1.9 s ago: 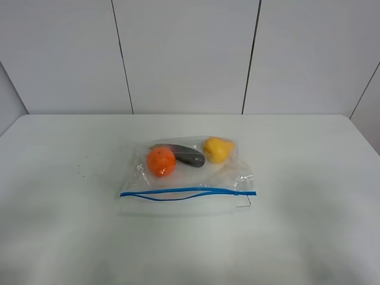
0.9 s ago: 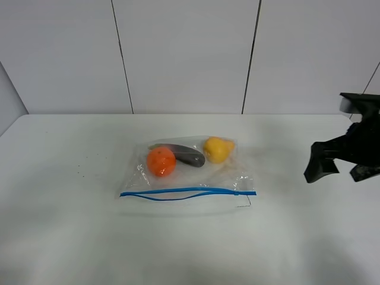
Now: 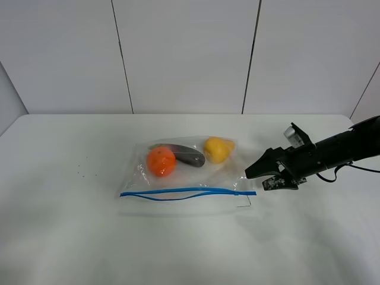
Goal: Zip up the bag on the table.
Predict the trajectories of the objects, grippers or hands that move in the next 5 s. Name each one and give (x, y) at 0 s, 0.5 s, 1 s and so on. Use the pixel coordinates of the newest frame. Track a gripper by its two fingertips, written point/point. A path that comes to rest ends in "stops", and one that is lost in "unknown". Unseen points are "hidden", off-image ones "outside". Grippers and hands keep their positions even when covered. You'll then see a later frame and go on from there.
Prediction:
clear zip bag with blue seal, holding produce: (188, 169) (188, 169) (188, 169) (188, 169) (188, 170) (188, 170) (187, 167) (184, 159) (177, 151) stops
right gripper: (246, 175)/(264, 186) (236, 178)/(249, 188) (237, 182)/(243, 188) (238, 183)/(241, 187) (239, 185)/(241, 188) (239, 186)/(241, 190) (237, 181)/(239, 185) (233, 168)/(234, 171) (221, 148)/(222, 152) (215, 143)/(216, 147) (216, 142)/(216, 147)

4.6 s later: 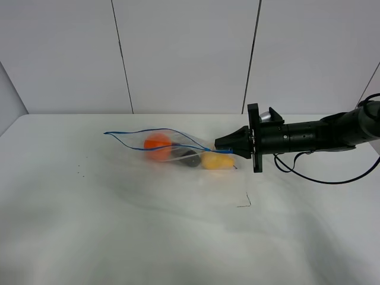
left gripper: outside outside outside outside (18, 74)/(40, 96) (110, 90)/(128, 123) (180, 119)/(187, 160) (203, 122)/(210, 170) (207, 126)/(211, 167) (209, 130)/(212, 164) (208, 140)/(210, 156)

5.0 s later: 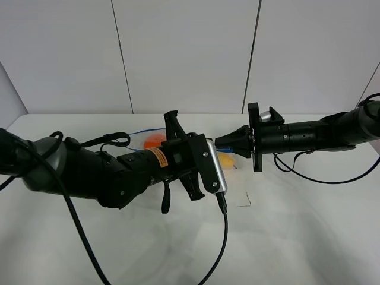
clear zip bag with blue seal, holding produce: (175, 149) (175, 149) (174, 148) (171, 150) (169, 150) (168, 150) stops
left gripper: (208, 140)/(210, 157) (207, 146)/(208, 151) (189, 138)/(190, 140) (149, 130)/(150, 132) (120, 125)/(121, 128) (108, 124)/(108, 127) (103, 125)/(104, 128) (93, 125)/(97, 135) (88, 124)/(95, 139) (76, 138)/(94, 145) (51, 150)/(82, 150)

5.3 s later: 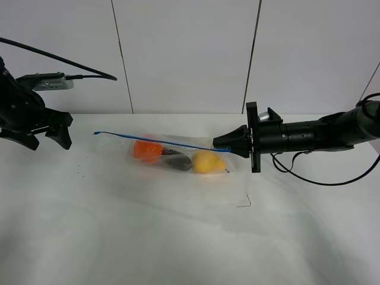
clear zip bag with blue seal, holding produce: (167, 153) (167, 154) (167, 155) (167, 156) (167, 156) (167, 156) (167, 156) (166, 158) (164, 178) (163, 189) (163, 189)
left gripper: (34, 149)/(68, 148) (24, 166)/(60, 164) outside outside outside outside outside outside outside outside outside
right gripper: (213, 141)/(214, 145) (213, 142)/(214, 146) (213, 144)/(214, 148) (213, 145)/(214, 150) (213, 145)/(214, 150) (213, 145)/(214, 150) (213, 145)/(214, 150) (213, 144)/(217, 157) (221, 147)/(236, 172) (251, 139)/(279, 146) (280, 154)/(316, 155)

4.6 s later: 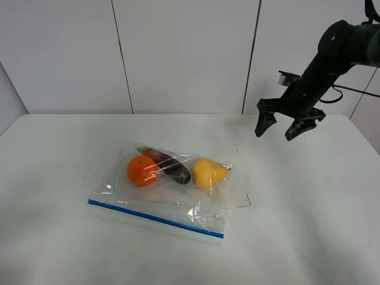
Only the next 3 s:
right gripper: (258, 136)/(288, 139) (285, 158)/(323, 158) (312, 181)/(357, 178) (328, 193)/(376, 189) outside outside outside

